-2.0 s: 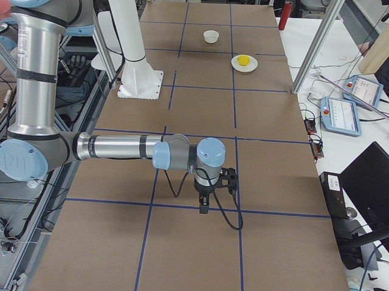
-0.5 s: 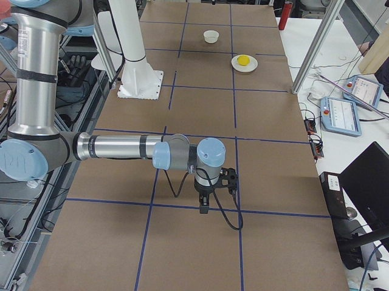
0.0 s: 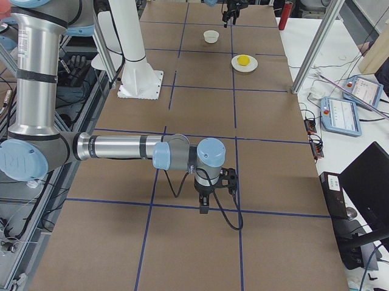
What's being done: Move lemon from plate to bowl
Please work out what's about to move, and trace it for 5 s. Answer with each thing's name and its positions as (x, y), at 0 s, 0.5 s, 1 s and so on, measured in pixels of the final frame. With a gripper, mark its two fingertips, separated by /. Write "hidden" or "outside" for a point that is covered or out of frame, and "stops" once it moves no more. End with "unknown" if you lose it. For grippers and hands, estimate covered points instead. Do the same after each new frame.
yellow lemon: (243, 60) (243, 60) (243, 60) (243, 60) (243, 60) (244, 60) (244, 59) (230, 45) (217, 33) (214, 32) (212, 32)
robot's left gripper: (233, 27)/(226, 30) (241, 42)/(233, 46) (248, 51)/(241, 56) (246, 57)/(240, 63) (246, 59)/(240, 65) (247, 60)/(241, 65) (246, 58)/(242, 62) (232, 43)/(227, 47) (216, 33)/(213, 37) (214, 32)/(211, 37) (213, 33)/(210, 37)

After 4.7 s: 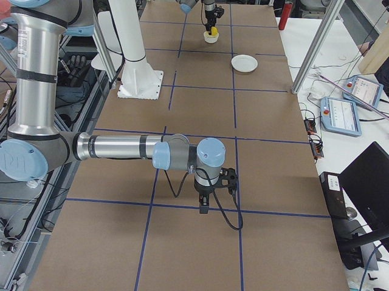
robot's left gripper: (214, 33)/(210, 37) (213, 33)/(210, 37) (213, 33)/(209, 38) (211, 32)/(207, 37) (216, 11)/(213, 15) outside outside outside/(210, 1) outside outside outside

